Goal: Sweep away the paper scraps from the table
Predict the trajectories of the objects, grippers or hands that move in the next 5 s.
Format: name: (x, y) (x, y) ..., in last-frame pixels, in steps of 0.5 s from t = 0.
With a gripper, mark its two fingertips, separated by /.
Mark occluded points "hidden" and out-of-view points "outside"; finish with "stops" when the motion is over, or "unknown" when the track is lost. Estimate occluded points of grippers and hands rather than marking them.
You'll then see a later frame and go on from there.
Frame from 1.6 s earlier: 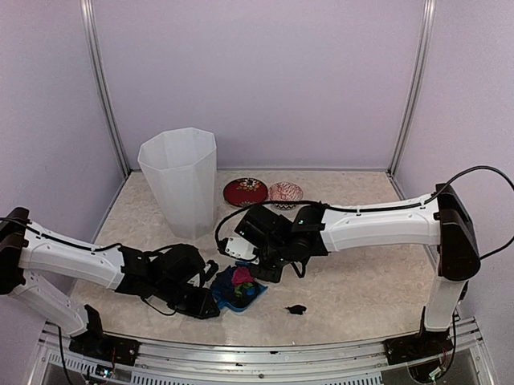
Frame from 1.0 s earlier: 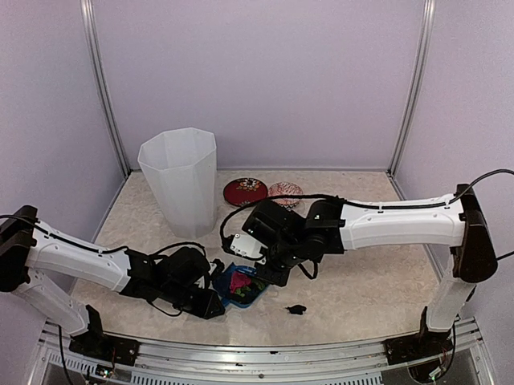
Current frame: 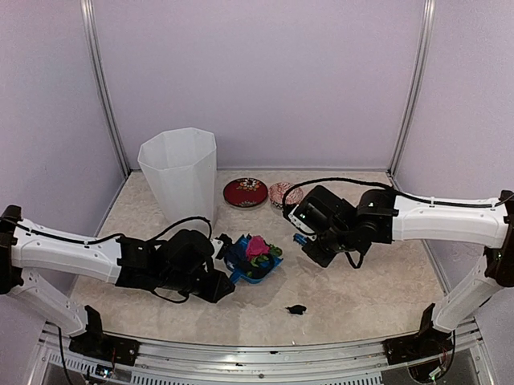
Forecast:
blue dustpan: (251, 261) (242, 222) (233, 182) (218, 147) (196, 140) (192, 133) (178, 119) (173, 117) (176, 116) (186, 112) (172, 112)
blue hand brush: (306, 244) (311, 242) (316, 241) (319, 240) (318, 241) (318, 241) (317, 242) (317, 243) (317, 243) (310, 238) (276, 238)
pink paper scrap: (257, 246) (246, 206) (235, 166) (219, 131) (193, 128) hidden hidden hidden hidden hidden hidden
curled green paper scrap: (259, 260) (249, 218) (240, 176) (225, 139) (199, 129) hidden hidden hidden hidden hidden hidden
clump of dark paper scraps: (253, 268) (243, 226) (234, 184) (220, 147) (197, 134) (186, 129) hidden hidden hidden hidden hidden
wadded navy paper scrap: (236, 253) (226, 214) (215, 175) (200, 142) (176, 139) (174, 139) (160, 132) (151, 191) (149, 241) stops
twisted navy paper scrap: (243, 243) (244, 248) (245, 253) (246, 257) stops
green paper scrap: (275, 251) (277, 256) (279, 260) (281, 264) stops
robot's left gripper: (228, 286)/(232, 288) (229, 256)/(234, 258) (219, 218)/(225, 219) (196, 171)/(201, 170) (178, 165)/(180, 162) (177, 161)/(176, 156) (168, 149)/(164, 144) (159, 139)/(154, 134) (166, 146)/(162, 140) (173, 130)/(172, 125) (168, 152)/(172, 150)
robot's right gripper: (313, 243)/(314, 242) (329, 239)/(330, 238) (331, 241)/(333, 240) (327, 239)/(328, 238) (326, 240)/(327, 239) (325, 240)/(326, 239) (325, 240)/(326, 240) (324, 242)/(325, 241) (323, 242)/(325, 241) (321, 238)/(322, 237) (289, 229)/(290, 228)

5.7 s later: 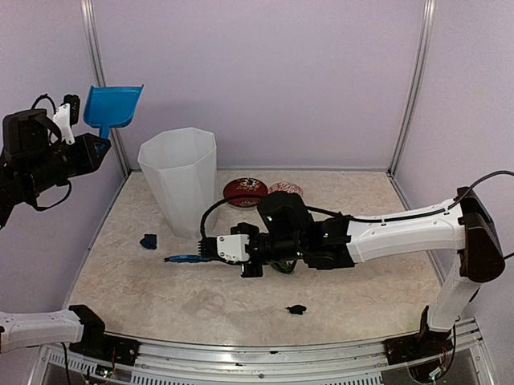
blue dustpan: (112, 110) (95, 116) (91, 119) (90, 121) (92, 123) (96, 122) (106, 122) (111, 122) (113, 123) stops
blue hand brush: (191, 258) (155, 240) (142, 229) (153, 242) (168, 257) (212, 279) (247, 261) (248, 261) (226, 270) (232, 257) (261, 262)
wadded navy paper scrap: (149, 241) (149, 241) (149, 241) (150, 242) (161, 249) (202, 272) (233, 283) (241, 285) (241, 285) (241, 285) (240, 290)
twisted navy paper scrap: hidden hidden hidden hidden hidden (246, 257) (246, 257) (246, 257) hidden (248, 258) (257, 258)
robot's left gripper: (105, 145)/(110, 144) (90, 153)/(96, 151) (87, 157)/(93, 155) (87, 159)/(92, 157) (87, 160)/(92, 158) (91, 160)/(97, 159) (98, 157)/(104, 156) (104, 157)/(110, 156) stops
robot's right gripper: (211, 258)/(211, 256) (168, 242)/(167, 240) (155, 232)/(155, 231) (164, 248)/(163, 247) (179, 261)/(178, 260) (222, 278)/(221, 277) (275, 268)/(275, 266) (272, 253)/(273, 251) (238, 264)/(239, 263) (245, 249)/(246, 249) (279, 256)/(280, 256)

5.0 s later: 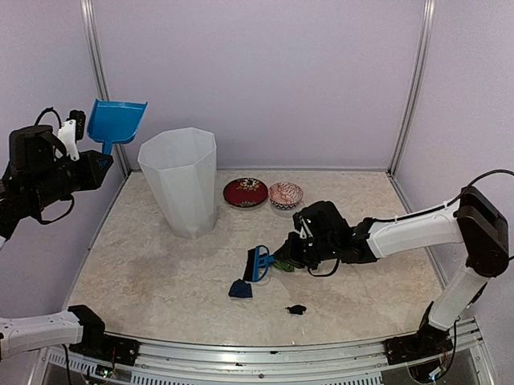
blue dustpan: (116, 125) (119, 127) (121, 129) (123, 131) (127, 133) (137, 133) (152, 139) (177, 169) (220, 227) (224, 272) (231, 294)
blue hand brush: (259, 263) (271, 250) (240, 282) (252, 280) (280, 273) (293, 306) (296, 276) (300, 245) (327, 224) (329, 226) (327, 234)
wadded navy paper scrap: (240, 290) (240, 290) (240, 290) (252, 280) (268, 268) stops
twisted navy paper scrap: (255, 258) (280, 257) hidden hidden (279, 255) stops
green paper scrap: (281, 264) (293, 264) hidden hidden (293, 264) stops
small black paper scrap: (296, 310) (296, 310) (296, 310) (296, 310) (296, 310) (297, 307) (301, 276) stops
robot's left gripper: (105, 160)/(111, 159) (109, 161)/(114, 160) (110, 163)/(115, 163) (110, 166)/(115, 165) (114, 167)/(119, 166) (122, 168)/(127, 167) (132, 173)/(137, 173) (149, 197)/(152, 198) (189, 253)/(193, 256) (193, 293)/(196, 295) (200, 311)/(204, 313)
robot's right gripper: (276, 256)/(277, 256) (289, 244)/(290, 245) (242, 276)/(243, 276) (279, 260)/(280, 259) (295, 258)/(296, 257) (304, 291)/(304, 290) (300, 267)/(301, 266) (311, 225)/(312, 223) (338, 213)/(339, 212) (335, 220)/(336, 220) (329, 226)/(330, 225)

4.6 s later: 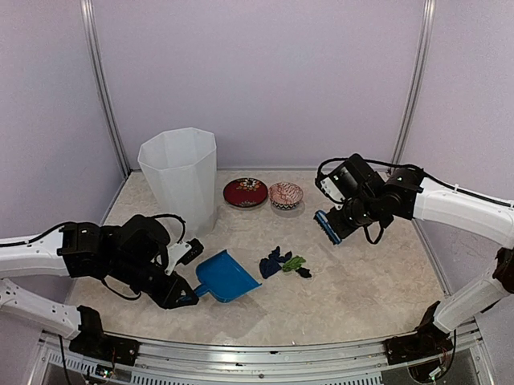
blue dustpan: (224, 278) (232, 297) (245, 290) (256, 285) (265, 286) (266, 286) (267, 289) (267, 291) (255, 298) (245, 296) (243, 287)
blue hand brush: (328, 227) (327, 236) (314, 248) (292, 258) (275, 264) (304, 247) (302, 266) (285, 271) (275, 238) (272, 231) (271, 247)
wadded navy paper scrap: (269, 268) (269, 268) (269, 268) (267, 268) (256, 275) (258, 277) (259, 280) (252, 283) (241, 288) (230, 289) (229, 281)
twisted navy paper scrap: (279, 255) (279, 255) (279, 255) (274, 257) (259, 265) (259, 267) (261, 269) (258, 270) stops
green paper scrap: (293, 264) (293, 264) (293, 264) (289, 268) (281, 280) (283, 282) (284, 286) (269, 296) (258, 302) (248, 301) (246, 292)
small black paper scrap: (304, 273) (304, 273) (304, 273) (303, 273) (297, 274) (302, 274) (294, 276) (277, 283) (282, 257) (281, 257) (279, 260)
robot's left gripper: (192, 298)/(196, 301) (202, 312)/(207, 315) (216, 306)/(220, 308) (229, 298)/(233, 300) (237, 299)/(241, 300) (238, 303)/(242, 305) (240, 307)/(244, 309) (238, 309)/(242, 311) (226, 315)/(230, 317) (216, 315)/(220, 316) (216, 306)/(221, 307)
robot's right gripper: (335, 220)/(336, 219) (328, 229)/(329, 228) (315, 242)/(316, 240) (284, 251)/(285, 250) (270, 258)/(271, 257) (301, 235)/(302, 234) (303, 257)/(304, 256) (286, 264)/(287, 263) (279, 233)/(280, 232) (278, 228)/(279, 227) (273, 243)/(274, 242)

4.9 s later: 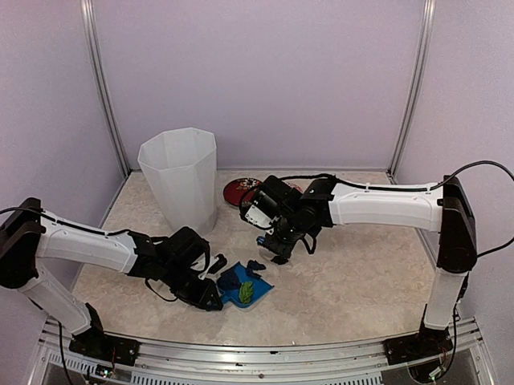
blue dustpan: (243, 287) (247, 287) (251, 288) (252, 287) (252, 279) (249, 239) (233, 187) (203, 135) (178, 130) (171, 131) (171, 126)
blue hand brush: (271, 246) (266, 257) (261, 269) (268, 263) (289, 253) (315, 243) (323, 239) (320, 239) stops
wadded navy paper scrap: (229, 281) (234, 282) (238, 283) (240, 285) (240, 278) (235, 238) (218, 187) (189, 135) (166, 130) (166, 136) (168, 137)
twisted navy paper scrap: (255, 269) (252, 273) (250, 278) (251, 282) (251, 275) (248, 235) (231, 183) (202, 131) (178, 127) (175, 132) (176, 132)
green paper scrap: (246, 292) (250, 292) (254, 291) (256, 292) (258, 283) (256, 243) (241, 189) (213, 136) (189, 132) (186, 137) (185, 136)
small black paper scrap: (279, 259) (274, 272) (269, 286) (270, 290) (272, 282) (270, 241) (255, 186) (227, 131) (200, 127) (193, 128) (193, 125)
robot's left gripper: (216, 306)/(220, 307) (219, 305)/(223, 306) (224, 306)/(228, 308) (226, 308)/(230, 310) (227, 301)/(231, 303) (232, 270)/(236, 272) (210, 210)/(214, 210) (186, 165)/(191, 165) (160, 159)/(166, 159) (152, 159)/(158, 160) (152, 153)/(158, 155)
robot's right gripper: (274, 242)/(275, 240) (258, 264)/(259, 263) (259, 265)/(260, 263) (271, 259)/(272, 258) (290, 247)/(291, 246) (326, 243)/(327, 242) (329, 237)/(331, 236) (327, 238)/(328, 237) stops

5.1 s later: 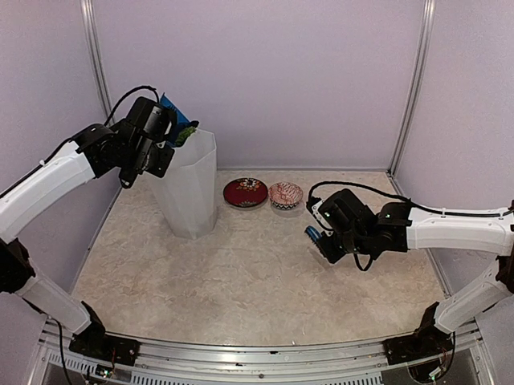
blue dustpan: (171, 124) (166, 118) (159, 108) (156, 90) (175, 85) (211, 120) (246, 183) (261, 236) (271, 260) (280, 262) (286, 264)
blue hand brush: (318, 241) (319, 241) (319, 239) (320, 234) (324, 223) (329, 206) (339, 192) (348, 187) (340, 195) (333, 204) (332, 205)
robot's left gripper: (152, 152)/(158, 155) (152, 141)/(156, 145) (136, 132)/(140, 137) (135, 110)/(140, 114) (145, 116)/(151, 119) (178, 148)/(182, 152) (210, 222)/(213, 226) (232, 263)/(236, 265) (249, 281)/(253, 283) (260, 282)/(264, 283) (263, 281)/(274, 285)
robot's right gripper: (325, 239)/(326, 238) (326, 241)/(327, 240) (326, 238)/(328, 237) (329, 233)/(330, 232) (334, 222)/(335, 221) (341, 207)/(342, 206) (356, 196)/(357, 195) (363, 194)/(365, 194) (354, 203)/(355, 202) (346, 210)/(347, 210) (345, 212)/(346, 211)

